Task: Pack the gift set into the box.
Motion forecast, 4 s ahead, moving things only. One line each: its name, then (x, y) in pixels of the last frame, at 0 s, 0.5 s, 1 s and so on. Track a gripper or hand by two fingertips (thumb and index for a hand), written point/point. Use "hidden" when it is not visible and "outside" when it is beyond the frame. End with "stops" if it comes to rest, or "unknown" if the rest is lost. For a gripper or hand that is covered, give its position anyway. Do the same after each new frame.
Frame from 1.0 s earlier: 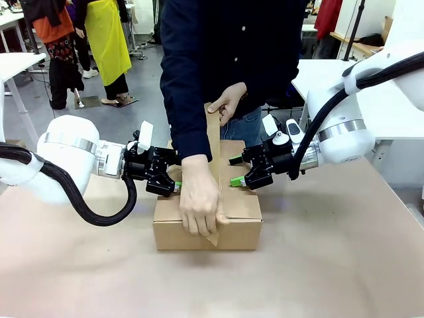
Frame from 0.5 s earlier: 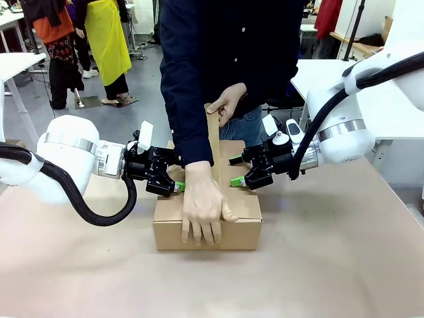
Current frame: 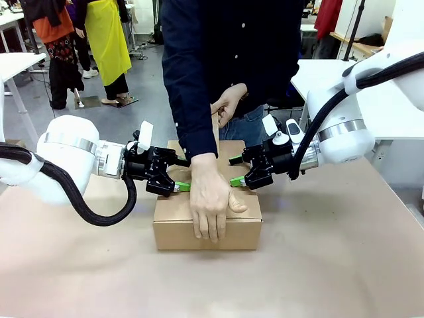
brown packing tape strip: (211, 176) (210, 176) (210, 177) (210, 178) (209, 187) stops
hand on the left: (247, 208)/(221, 239) (240, 175)/(220, 207) (233, 141)/(219, 174) (231, 131)/(217, 164) (227, 129)/(217, 156) (215, 137)/(205, 150) outside outside outside
hand on the right: (208, 113)/(217, 122) (208, 113)/(217, 122) (209, 113)/(217, 122) (209, 111)/(217, 121) (213, 130)/(218, 138) (226, 131)/(231, 142) (237, 138)/(242, 149) (248, 146)/(253, 157) (254, 151)/(259, 161)
robot's left gripper: (190, 189)/(191, 165) (190, 189)/(191, 165) (190, 189)/(191, 165) (190, 189)/(191, 165) (190, 189)/(191, 165) (190, 189)/(191, 165) (190, 189)/(191, 165) (181, 187)/(186, 164) (55, 157)/(66, 142)
robot's right gripper: (230, 164)/(231, 182) (230, 164)/(231, 182) (230, 164)/(231, 182) (230, 164)/(231, 182) (230, 164)/(231, 182) (230, 164)/(231, 182) (230, 164)/(231, 182) (235, 161)/(238, 178) (361, 142)/(369, 151)

